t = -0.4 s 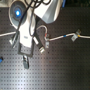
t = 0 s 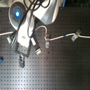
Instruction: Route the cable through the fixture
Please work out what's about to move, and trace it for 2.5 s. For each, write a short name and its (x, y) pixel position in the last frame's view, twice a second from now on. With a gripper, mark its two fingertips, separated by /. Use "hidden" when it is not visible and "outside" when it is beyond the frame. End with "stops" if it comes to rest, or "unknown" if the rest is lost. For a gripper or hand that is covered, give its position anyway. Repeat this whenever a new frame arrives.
white cable with colored markers: (46, 35) (45, 36) (44, 36) (44, 37) stops
robot's right gripper: (35, 33)/(35, 32) (32, 36)/(33, 35) (27, 35)/(27, 34) (26, 38)/(27, 38) (23, 36)/(24, 35) (24, 35)/(24, 34)

